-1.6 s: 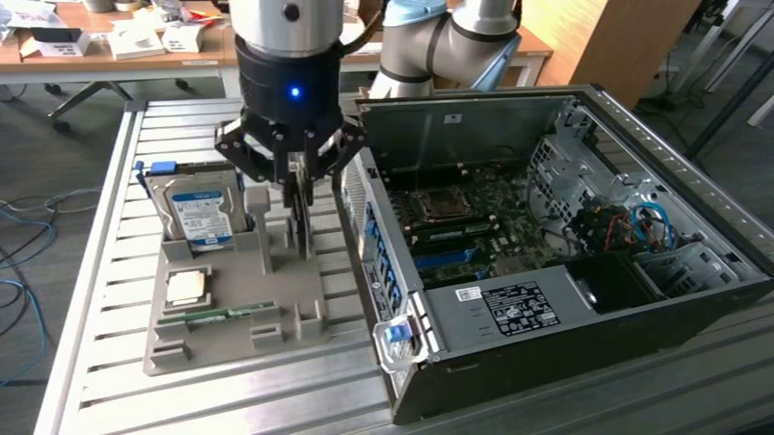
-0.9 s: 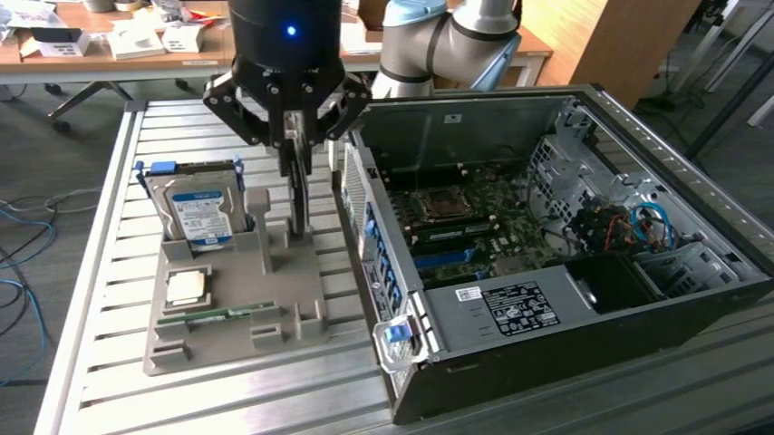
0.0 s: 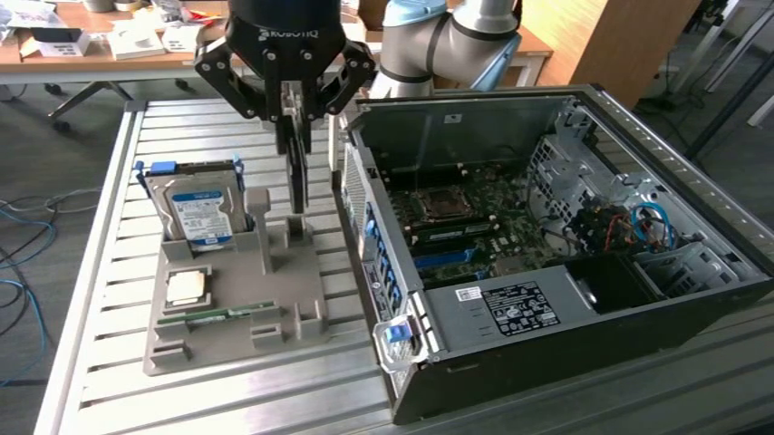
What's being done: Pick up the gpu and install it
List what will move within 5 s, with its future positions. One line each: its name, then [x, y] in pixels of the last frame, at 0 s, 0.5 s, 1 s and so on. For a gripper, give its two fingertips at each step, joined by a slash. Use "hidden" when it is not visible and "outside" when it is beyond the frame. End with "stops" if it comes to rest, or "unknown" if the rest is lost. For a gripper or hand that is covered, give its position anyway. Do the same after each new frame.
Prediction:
graphics card: [295, 152] [295, 151] [297, 150] [304, 147] [314, 145] [327, 143] [344, 142] [362, 140] [381, 139] [399, 138] [416, 136]
gripper: [303, 150]/[285, 152] [303, 149]/[285, 151] [304, 149]/[286, 150] [310, 147]/[292, 148] [319, 144]/[301, 145] [331, 143]/[314, 144] [348, 141]/[330, 142] [366, 139]/[349, 140] [385, 137]/[368, 138] [403, 135]/[387, 136] [419, 133]/[403, 134]

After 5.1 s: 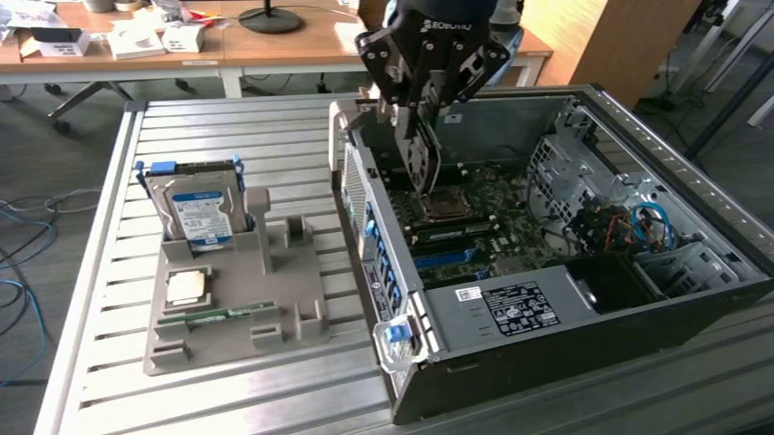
graphics card: [420, 135] [433, 135] [441, 134] [441, 134] [441, 134] [445, 134] [455, 132] [466, 131] [479, 129] [491, 127] [504, 125]
gripper: [422, 133]/[406, 134] [439, 132]/[423, 132] [443, 131]/[428, 132] [443, 131]/[428, 132] [443, 131]/[428, 132] [443, 131]/[428, 132] [453, 130]/[438, 131] [473, 128]/[459, 129] [492, 126]/[478, 127] [509, 124]/[495, 125] [516, 124]/[502, 125]

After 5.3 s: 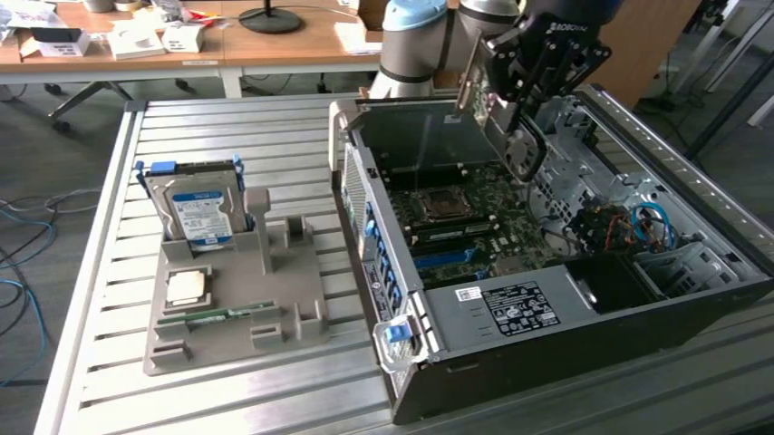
graphics card: [510, 124] [521, 123] [527, 122] [530, 121] [536, 121] stops
gripper: [519, 123]/[506, 125] [531, 122]/[518, 123] [539, 121]/[526, 123] [542, 121]/[530, 122] [549, 120]/[536, 122] [557, 120]/[545, 121] stops

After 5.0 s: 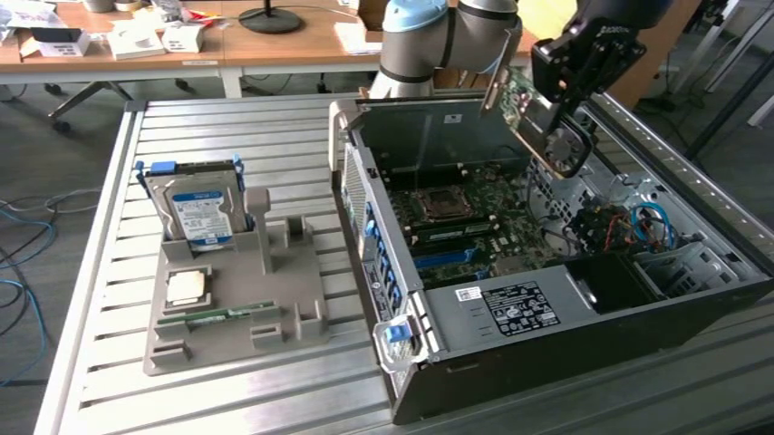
graphics card: [539, 120] [538, 120] [536, 121] [533, 122] [531, 123] [529, 125] [528, 126] [526, 128] [524, 129] stops

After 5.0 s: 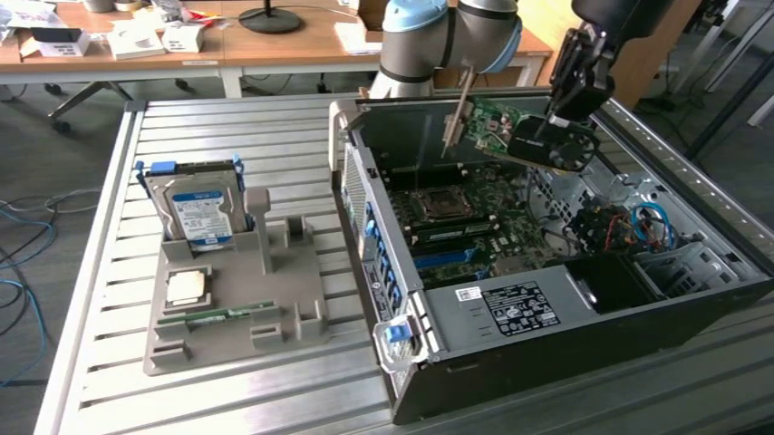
graphics card: [521, 134] [521, 137] [521, 140] [521, 143] [521, 146] [520, 149] [520, 152] [518, 153] stops
gripper: [545, 128]/[546, 136] [544, 130]/[546, 138] [543, 131]/[547, 140] [543, 133]/[547, 142] [542, 135]/[548, 144] [541, 137]/[548, 146] [541, 138]/[549, 147] [543, 138]/[550, 147] [539, 138]/[547, 148] stops

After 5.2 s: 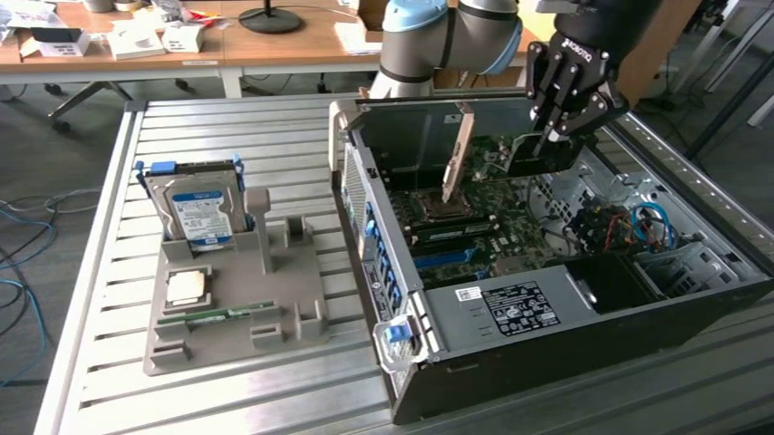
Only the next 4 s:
graphics card: [513, 156] [510, 160] [507, 166] [505, 169] [502, 171] [499, 176] [496, 182] stops
gripper: [534, 142]/[542, 151] [532, 146]/[539, 156] [528, 152]/[535, 161] [525, 157]/[532, 166] [524, 159]/[531, 168] [520, 165]/[527, 174] [516, 171]/[523, 180] stops

